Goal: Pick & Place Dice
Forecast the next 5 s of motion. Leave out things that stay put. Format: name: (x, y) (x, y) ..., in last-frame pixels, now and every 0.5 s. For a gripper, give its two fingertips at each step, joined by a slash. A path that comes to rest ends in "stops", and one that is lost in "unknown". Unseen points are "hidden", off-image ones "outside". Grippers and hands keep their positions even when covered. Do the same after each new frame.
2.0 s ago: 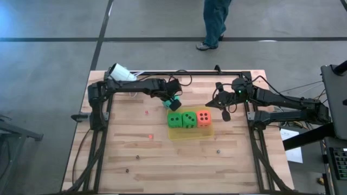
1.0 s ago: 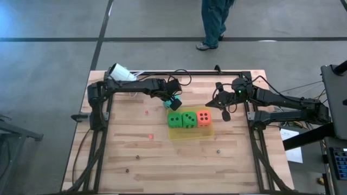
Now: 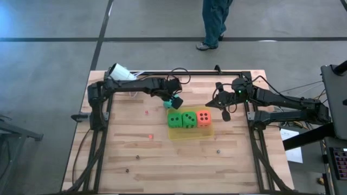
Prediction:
large teal die: (171, 101) (171, 101) (171, 101) (172, 101) (173, 101) (174, 101) (174, 101) (174, 101) (173, 101) (169, 98) (166, 96)
robot's left gripper: (167, 95)/(177, 102) (166, 95)/(177, 102) (165, 97)/(176, 103) (165, 96)/(177, 102) (167, 95)/(178, 102) (168, 97)/(178, 104) (169, 97)/(179, 104) (170, 98)/(178, 103) (169, 97)/(177, 103) (164, 92)/(173, 98) (160, 91)/(168, 100)

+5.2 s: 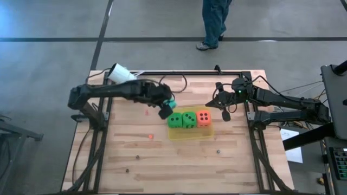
large teal die: (168, 103) (174, 121) (180, 131) (179, 132) (178, 132) (178, 131) (178, 129) stops
robot's left gripper: (162, 97)/(169, 107) (172, 115)/(176, 127) (176, 123)/(179, 136) (176, 126)/(178, 139) (175, 126)/(176, 138) (175, 123)/(177, 136) (176, 120)/(176, 133) (177, 120)/(176, 133) (177, 120)/(176, 133) (176, 119)/(182, 129) (174, 124)/(184, 129)

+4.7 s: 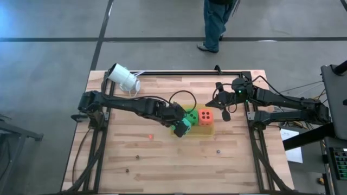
large teal die: (182, 126) (179, 130) (177, 128) (176, 124) (174, 122) (173, 121) (173, 120) (173, 114) stops
translucent yellow tray: (191, 120) (191, 120) (191, 120) (190, 118) (189, 117) (189, 116) (189, 116) (189, 115) stops
large green die: (177, 116) (177, 116) (177, 115) (176, 112) (176, 110) (176, 108) (176, 107) (176, 105) (177, 103) (176, 104) (173, 104)
large green die: (191, 118) (191, 118) (191, 117) (190, 114) (189, 113) (189, 113) (189, 112) (189, 111) (189, 110) (188, 110) (186, 110)
large orange die: (205, 117) (205, 117) (205, 117) (204, 115) (203, 115) (202, 115) (202, 115) (202, 115) (201, 115) stops
robot's left gripper: (175, 120)/(184, 128) (172, 125)/(183, 128) (170, 124)/(182, 126) (168, 119)/(180, 120) (168, 118)/(179, 120) (167, 113)/(178, 116) (167, 112)/(179, 115) (167, 109)/(179, 114) (167, 108)/(178, 113) (166, 112)/(177, 116) (163, 115)/(176, 119)

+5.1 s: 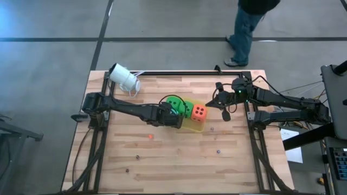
robot's left gripper: (163, 115)/(176, 119) (164, 115)/(177, 119) (163, 113)/(176, 117) (159, 113)/(172, 119) (158, 115)/(170, 119) (158, 113)/(170, 118) (159, 109)/(170, 115) (156, 105)/(168, 115) (156, 110)/(166, 121) stops

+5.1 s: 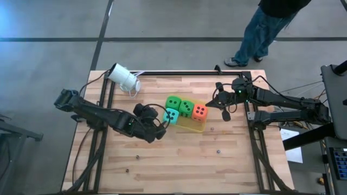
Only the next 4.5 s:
robot's right gripper: (206, 105)/(206, 105) (206, 105)/(206, 105) (205, 106)/(205, 106) (214, 120)/(214, 120) (217, 123)/(217, 123) (216, 125)/(216, 125) (217, 128)/(217, 128) (215, 129)/(215, 129) (217, 131)/(215, 127) (215, 132)/(214, 129)

